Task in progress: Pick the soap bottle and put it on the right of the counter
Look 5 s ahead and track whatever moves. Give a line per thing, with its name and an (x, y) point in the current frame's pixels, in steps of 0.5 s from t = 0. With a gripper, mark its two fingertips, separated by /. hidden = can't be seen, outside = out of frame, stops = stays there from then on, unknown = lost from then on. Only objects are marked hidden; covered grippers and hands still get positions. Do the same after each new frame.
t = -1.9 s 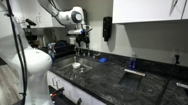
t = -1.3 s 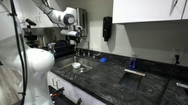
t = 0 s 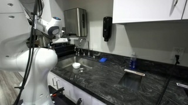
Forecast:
gripper: (62, 47)/(54, 48) (62, 47)/(54, 49) (60, 47)/(53, 48) (57, 47)/(49, 49) (57, 48)/(49, 49) (54, 47)/(46, 48) (52, 48)/(44, 49) (52, 50)/(45, 51) (54, 51)/(47, 52) (52, 51)/(46, 52) (52, 51)/(49, 52)

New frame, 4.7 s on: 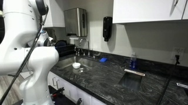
blue dish soap bottle: hidden hidden hidden hidden hidden (74, 59) (79, 58) (80, 55) (83, 56) (87, 57) (93, 58)
gripper: (52, 51)/(47, 52) (52, 51)/(49, 52) (55, 51)/(52, 52) (59, 51)/(56, 52) (68, 54)/(66, 55) (74, 57)/(72, 57) (80, 54)/(78, 55) (81, 52)/(79, 52) (82, 53)/(80, 53) (88, 54)/(87, 54) (92, 54)/(91, 54)

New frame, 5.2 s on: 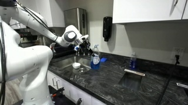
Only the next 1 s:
blue dish soap bottle: (95, 59) (99, 61) (100, 62)
gripper: (94, 56)/(93, 55) (98, 58)/(98, 58) (100, 58)/(99, 57)

